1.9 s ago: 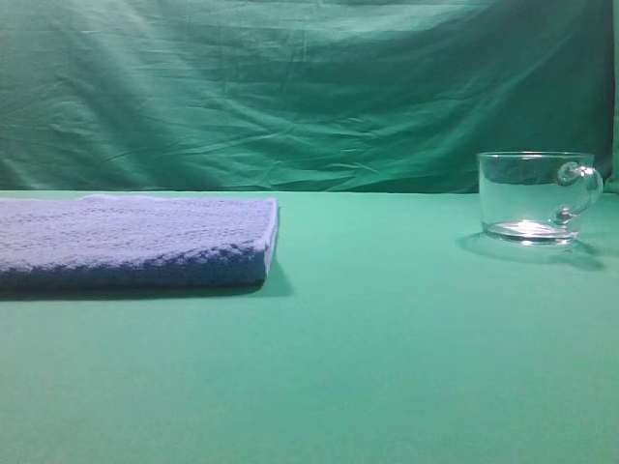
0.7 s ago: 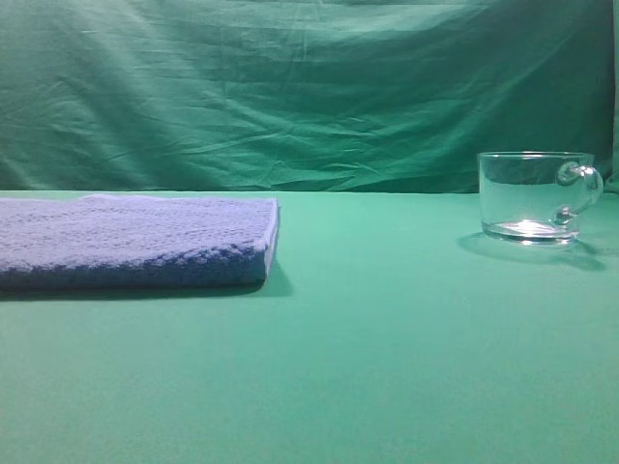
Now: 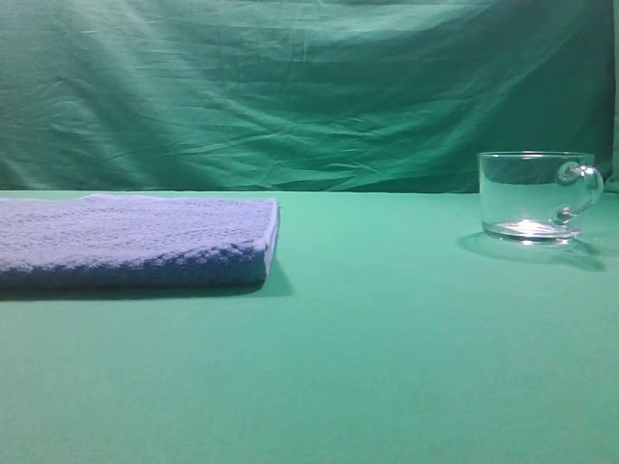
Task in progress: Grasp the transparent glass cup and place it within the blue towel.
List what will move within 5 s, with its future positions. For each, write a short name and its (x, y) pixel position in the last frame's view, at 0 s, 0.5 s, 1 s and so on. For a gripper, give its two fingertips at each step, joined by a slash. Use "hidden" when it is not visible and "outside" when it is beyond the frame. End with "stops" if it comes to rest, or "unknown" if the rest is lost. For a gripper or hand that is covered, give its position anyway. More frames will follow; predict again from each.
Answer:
transparent glass cup: (536, 197) (536, 197) (536, 197) (536, 197) (536, 197) (526, 196) (461, 181) (260, 122) (98, 86) (62, 125) (25, 164)
black robot gripper: outside outside outside (600, 141)/(617, 137) (555, 188)/(610, 181) (536, 212)/(593, 206) (497, 193)/(521, 190) (288, 122)/(313, 122) (126, 70)/(151, 71) (109, 80)/(137, 78) (93, 89)/(122, 84)

